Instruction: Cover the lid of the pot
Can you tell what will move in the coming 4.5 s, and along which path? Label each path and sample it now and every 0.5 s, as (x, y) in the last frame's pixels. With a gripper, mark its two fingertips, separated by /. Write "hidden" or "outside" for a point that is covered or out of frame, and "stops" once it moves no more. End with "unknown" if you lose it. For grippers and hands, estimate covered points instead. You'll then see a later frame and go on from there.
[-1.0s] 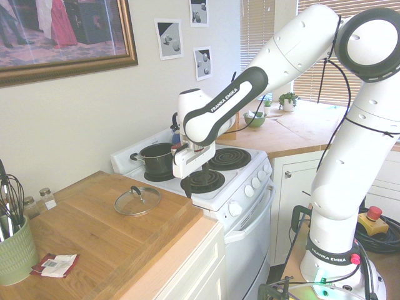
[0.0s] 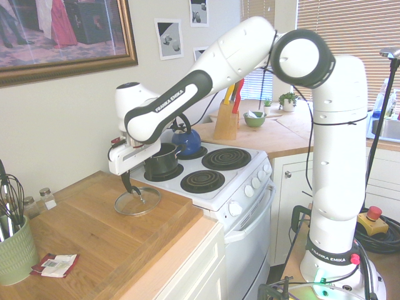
glass pot lid: (138, 201) (138, 201) (138, 201) (137, 200) (134, 192) (132, 183) (146, 149) (157, 140) (156, 143) (156, 146)
robot gripper: (130, 193)/(150, 179) (126, 199)/(145, 185) (128, 198)/(142, 187) (130, 195)/(139, 189) (128, 187)/(135, 183) (127, 177)/(132, 174) (141, 142)/(146, 140) (153, 133)/(158, 132) (151, 138)/(156, 136) (151, 140)/(156, 139)

